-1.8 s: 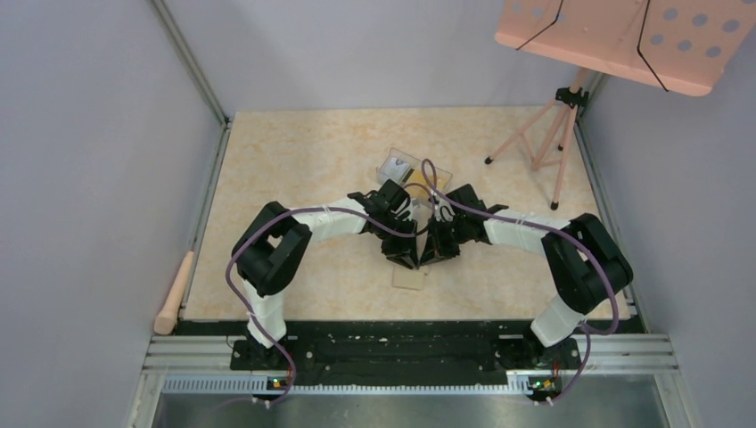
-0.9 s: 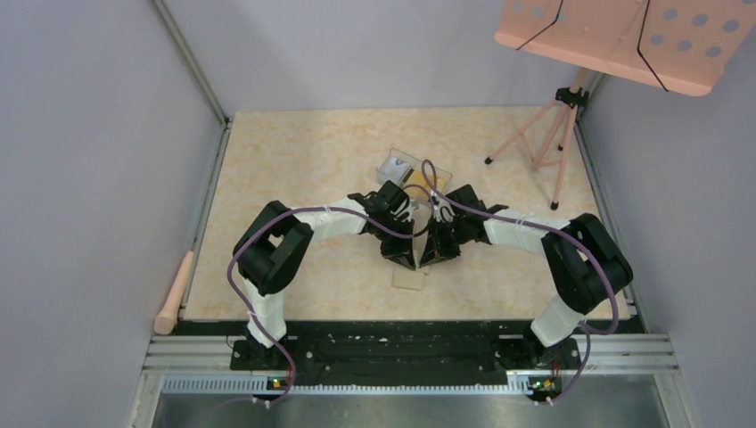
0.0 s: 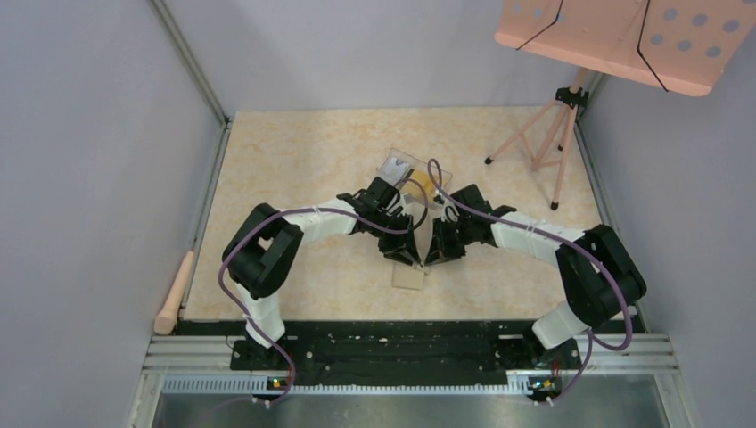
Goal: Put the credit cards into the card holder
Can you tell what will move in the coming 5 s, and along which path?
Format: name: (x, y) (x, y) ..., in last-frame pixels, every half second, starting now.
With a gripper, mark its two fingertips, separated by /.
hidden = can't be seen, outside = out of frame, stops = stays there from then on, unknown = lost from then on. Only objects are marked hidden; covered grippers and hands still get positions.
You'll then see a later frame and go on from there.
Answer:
robot's left gripper: (412, 263)/(420, 261) (415, 268)/(420, 266) (417, 265)/(417, 265) (413, 265)/(413, 265) (413, 267)/(413, 267) (412, 268)/(412, 268) (411, 270)/(411, 270) (411, 270)/(411, 270) (399, 242)/(423, 243) (363, 221)/(378, 206) (327, 204)/(336, 186)
robot's right gripper: (426, 263)/(426, 263) (426, 266)/(427, 266) (426, 267)/(427, 267) (422, 265)/(422, 265) (418, 268)/(419, 268) (418, 268)/(418, 268) (419, 269)/(419, 269) (419, 269)/(419, 269) (417, 248)/(424, 248) (418, 211)/(442, 217) (429, 194)/(454, 202)

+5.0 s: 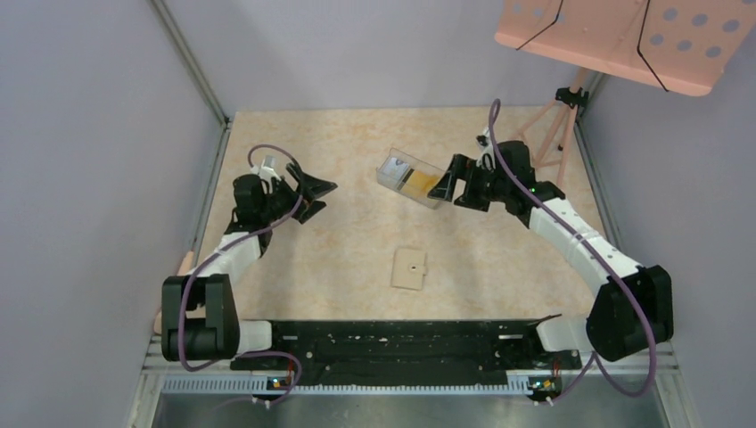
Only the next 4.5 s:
robot's left gripper: (326, 202)/(335, 185) (289, 184)/(313, 173) (269, 196)/(299, 188) (262, 213)/(292, 206) (255, 205)/(285, 198) stops
robot's right gripper: (430, 193)/(455, 201) (471, 190)/(502, 197) (514, 217)/(548, 227) (517, 228)/(551, 238) (517, 205)/(551, 213) (510, 201)/(543, 206) stops

